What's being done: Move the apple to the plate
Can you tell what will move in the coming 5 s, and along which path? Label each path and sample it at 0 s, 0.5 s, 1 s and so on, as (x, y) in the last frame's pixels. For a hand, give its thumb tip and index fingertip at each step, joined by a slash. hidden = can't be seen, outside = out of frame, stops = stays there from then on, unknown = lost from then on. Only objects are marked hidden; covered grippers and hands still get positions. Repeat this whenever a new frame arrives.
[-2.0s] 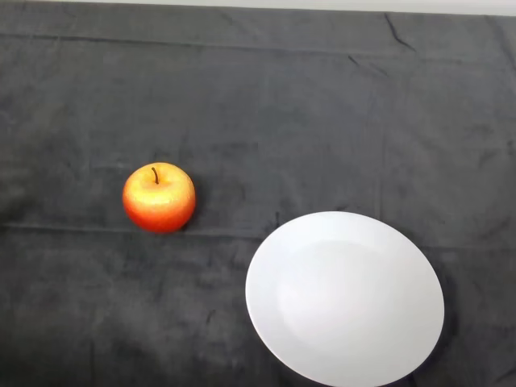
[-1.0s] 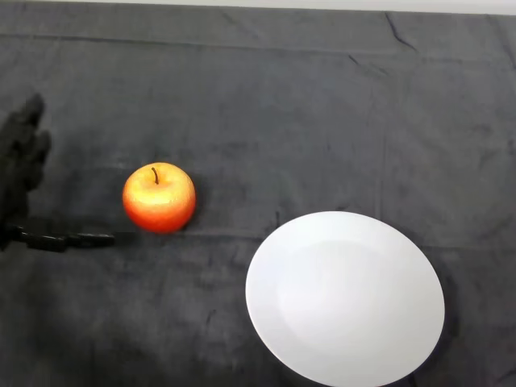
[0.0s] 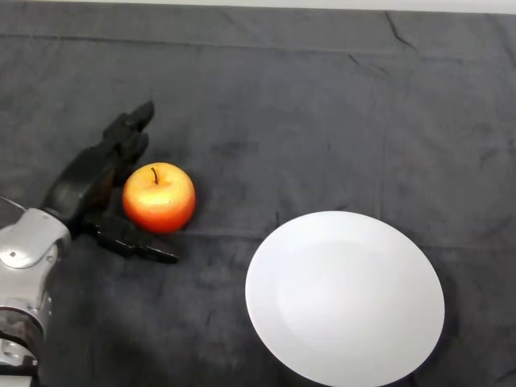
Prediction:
red-yellow apple: (159, 198) (164, 199) (167, 204) (169, 196) (242, 187) (298, 194) (351, 235) (361, 256) (363, 260) stops
black robot hand: (176, 259)/(151, 105) (183, 275)/(172, 123) (189, 244)/(199, 167) (191, 236)/(201, 159) (263, 234)/(277, 152) (306, 243)/(340, 160) (352, 286)/(402, 208) (360, 307)/(415, 231) (349, 333)/(422, 188) (335, 330)/(412, 171) (286, 273)/(321, 102)

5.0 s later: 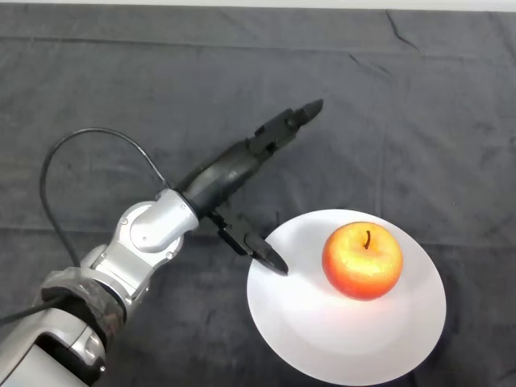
black robot hand: (286, 273)/(321, 102) (226, 242)/(241, 61) (181, 217)/(157, 35) (129, 190)/(69, 4) (89, 173)/(4, 0) (14, 165)/(0, 0) outside outside outside outside outside

